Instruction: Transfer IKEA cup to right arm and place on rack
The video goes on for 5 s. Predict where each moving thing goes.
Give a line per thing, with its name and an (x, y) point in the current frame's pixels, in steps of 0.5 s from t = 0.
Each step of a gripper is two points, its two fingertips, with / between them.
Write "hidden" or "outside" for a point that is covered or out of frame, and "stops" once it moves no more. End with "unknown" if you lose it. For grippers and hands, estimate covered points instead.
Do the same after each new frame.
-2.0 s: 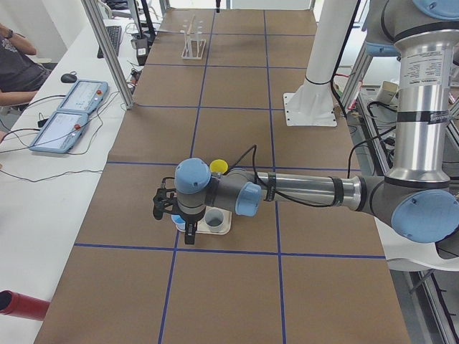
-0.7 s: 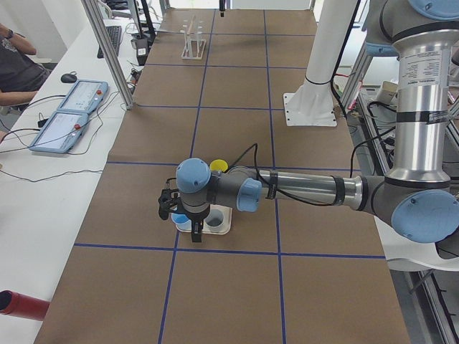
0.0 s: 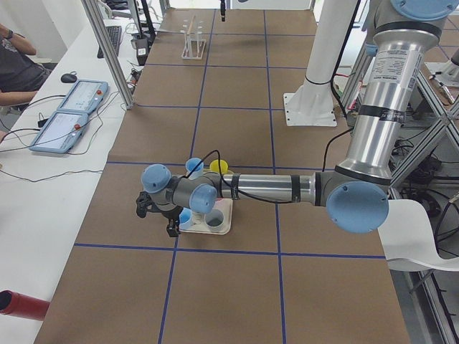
light blue cup: (181, 221) (181, 221) (181, 221) (181, 221) (177, 219) (173, 202) (176, 167) (188, 125) (194, 102) hidden hidden
robot's left gripper: (178, 233)/(181, 210) (179, 238)/(182, 217) (181, 235)/(184, 219) (183, 227)/(183, 223) (178, 221)/(178, 220) (170, 212)/(170, 211) (170, 168)/(170, 167) (192, 121)/(192, 121) (208, 90)/(208, 89) (206, 81)/(206, 80) (205, 72)/(205, 72)
robot's right gripper: (223, 22)/(223, 18) (223, 24)/(223, 21) (223, 25)/(223, 22) (224, 26)/(223, 23) (221, 31)/(221, 28) (218, 37)/(217, 35) (212, 49)/(212, 45) (211, 60)/(213, 56) (217, 60)/(219, 64) (224, 53)/(226, 63) (226, 45)/(228, 59)

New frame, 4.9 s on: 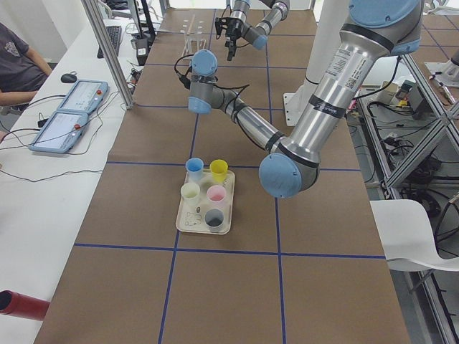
light blue cup: hidden (205, 59) (217, 53) (221, 50) (223, 48) (225, 46) (225, 46) (226, 47) (223, 47) (220, 48) (214, 48)
robot's left gripper: (205, 73)/(205, 73) (216, 65)/(215, 65) (227, 58)/(226, 57) (229, 52)/(229, 52) (232, 50)/(231, 50) (233, 50)/(233, 50) (234, 50)/(233, 50) (234, 51)/(234, 50) (235, 51)/(234, 51) (241, 57)/(223, 50) (229, 77)/(211, 65)
robot's right gripper: (226, 47)/(228, 60) (226, 39)/(227, 54) (232, 36)/(233, 54) (229, 33)/(230, 53) (226, 34)/(226, 54) (224, 32)/(225, 52) (224, 32)/(224, 52) (224, 33)/(224, 52) (224, 36)/(224, 51) (223, 36)/(223, 50) (213, 41)/(211, 52)

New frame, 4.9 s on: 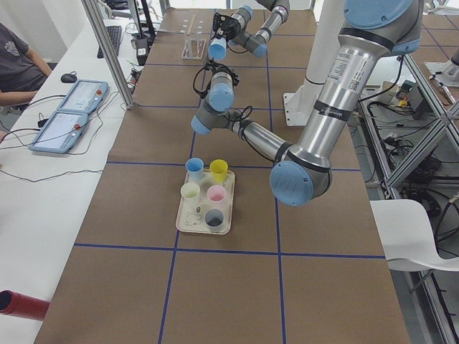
light blue cup: (217, 49) (201, 45) (195, 30) (198, 22) (202, 16) (202, 20) (202, 24) (202, 27) (201, 29) (200, 30) (200, 36)
robot's left gripper: (231, 70)/(213, 60) (218, 99)/(204, 84) (200, 125)/(191, 106) (197, 141)/(190, 122) (198, 145)/(191, 125) stops
robot's right gripper: (216, 38)/(215, 51) (200, 39)/(199, 45) (193, 26)/(192, 26) (197, 14)/(195, 10) (203, 15)/(200, 10) (204, 21)/(202, 16) (202, 25)/(199, 20) (201, 26)/(199, 21) (200, 27)/(197, 22) stops

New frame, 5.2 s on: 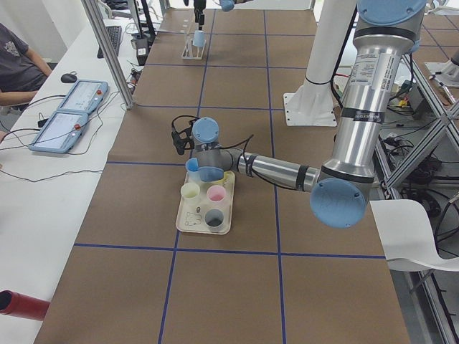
robot's left gripper: (200, 150)/(193, 131) (205, 175)/(201, 155) (206, 199)/(205, 177) (197, 223)/(199, 201) (209, 241)/(210, 219) (214, 240)/(215, 219) (216, 236)/(216, 224) (217, 229)/(217, 229) (214, 226)/(214, 225) (197, 198)/(197, 197) (185, 150)/(185, 149)
robot's right gripper: (200, 30)/(197, 23) (200, 29)/(196, 22) (200, 27)/(197, 21) (201, 27)/(198, 20) (202, 28)/(199, 22) (203, 29)/(200, 23) (204, 29)/(200, 23) (204, 29)/(201, 23) (204, 29)/(201, 23) (205, 30)/(202, 24) (207, 40)/(206, 36)

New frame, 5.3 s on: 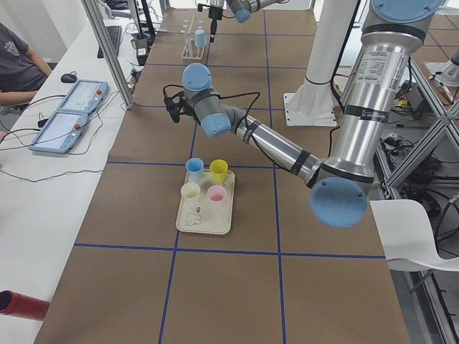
grey cup: hidden hidden hidden hidden (227, 32) (229, 27) (232, 24) (234, 22) (233, 21) (232, 21) (224, 18)
robot's left gripper: (194, 121)/(194, 120) (222, 92)/(222, 91) (234, 64)/(233, 64) (234, 45)/(233, 45) (235, 37)/(235, 37) (238, 31)/(238, 31) (241, 28)/(241, 28) (242, 27)/(242, 27) (242, 28)/(241, 27) (250, 31)/(232, 26) (244, 54)/(226, 44)
robot's right gripper: (210, 42)/(211, 41) (217, 36)/(217, 40) (218, 24)/(219, 33) (223, 14)/(224, 30) (229, 9)/(229, 28) (231, 10)/(231, 30) (231, 10)/(231, 31) (232, 11)/(233, 30) (232, 13)/(233, 28) (232, 12)/(232, 27) (215, 9)/(215, 22)

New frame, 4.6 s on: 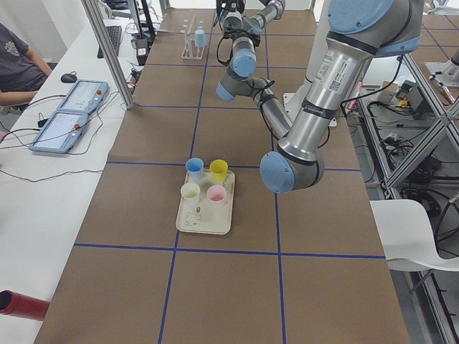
grey cup: (232, 21) (221, 17) (210, 13) (202, 9) (205, 9) (205, 11) (203, 15) (202, 18) (200, 21) (199, 24) (197, 29)
robot's left gripper: (249, 35)/(230, 29) (241, 61)/(224, 49) (218, 96)/(206, 78) (191, 133)/(184, 111) (175, 173)/(174, 150) (177, 196)/(178, 174) (179, 199)/(180, 177) stops
robot's right gripper: (230, 11)/(230, 26) (211, 11)/(211, 22) (205, 13)/(204, 18) (203, 5)/(200, 5) (206, 5)/(203, 2) (207, 12)/(205, 8) (203, 16)/(201, 12) (199, 19)/(196, 15) (199, 21)/(197, 17) (200, 24)/(198, 20) (201, 27)/(198, 23)

